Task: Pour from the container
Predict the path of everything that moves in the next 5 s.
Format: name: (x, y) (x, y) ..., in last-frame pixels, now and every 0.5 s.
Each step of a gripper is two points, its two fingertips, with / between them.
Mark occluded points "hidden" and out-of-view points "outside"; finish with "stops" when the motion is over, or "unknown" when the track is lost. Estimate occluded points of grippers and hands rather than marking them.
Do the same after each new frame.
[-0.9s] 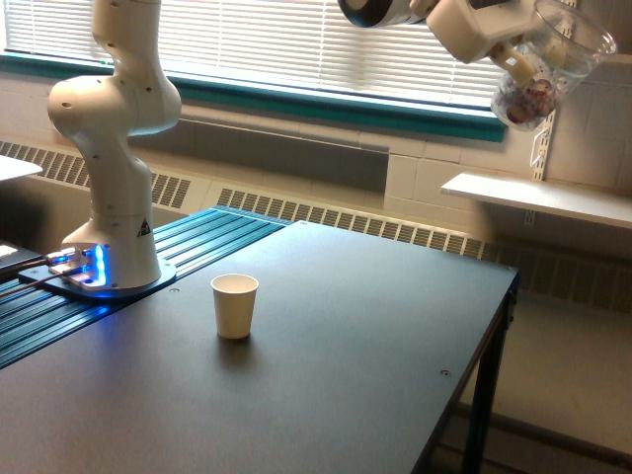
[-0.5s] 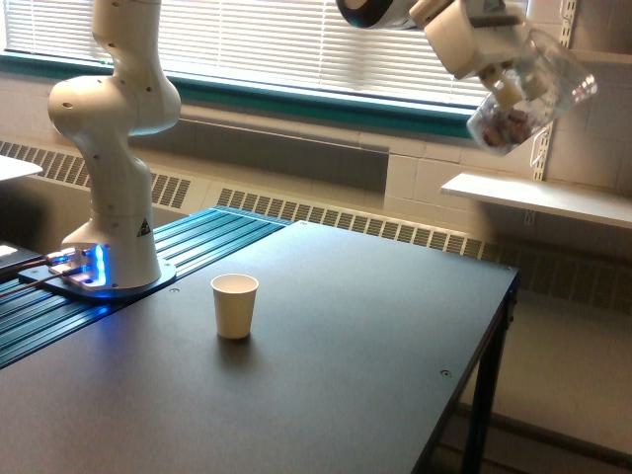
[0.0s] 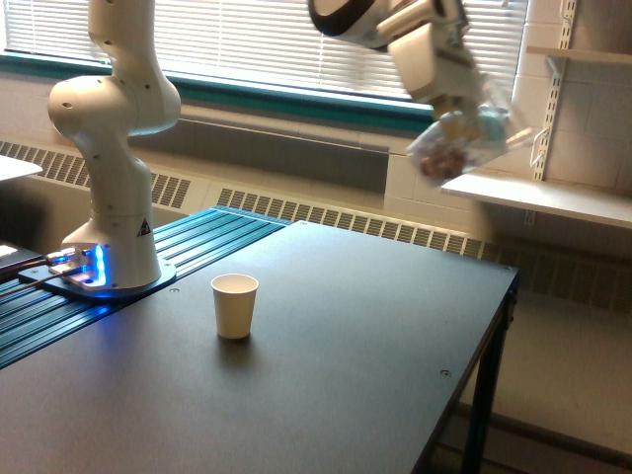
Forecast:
clear plastic cup: (468, 135) (409, 148) (347, 164) (288, 183) (254, 187) (226, 196) (208, 203) (200, 214) (199, 222) (196, 227) (197, 228)
small reddish pieces: (442, 163) (385, 172) (325, 182) (266, 196) (231, 197) (202, 202) (185, 206) (183, 217) (191, 227) (216, 263) (235, 314)
gripper: (464, 138)/(466, 138) (395, 151)/(398, 151) (348, 166)/(350, 166) (287, 188)/(289, 188) (253, 188)/(255, 188) (227, 197)/(229, 197) (204, 201)/(207, 200) (196, 216)/(198, 215) (196, 220)/(199, 219) (192, 225)/(195, 224) (194, 225)/(196, 224)

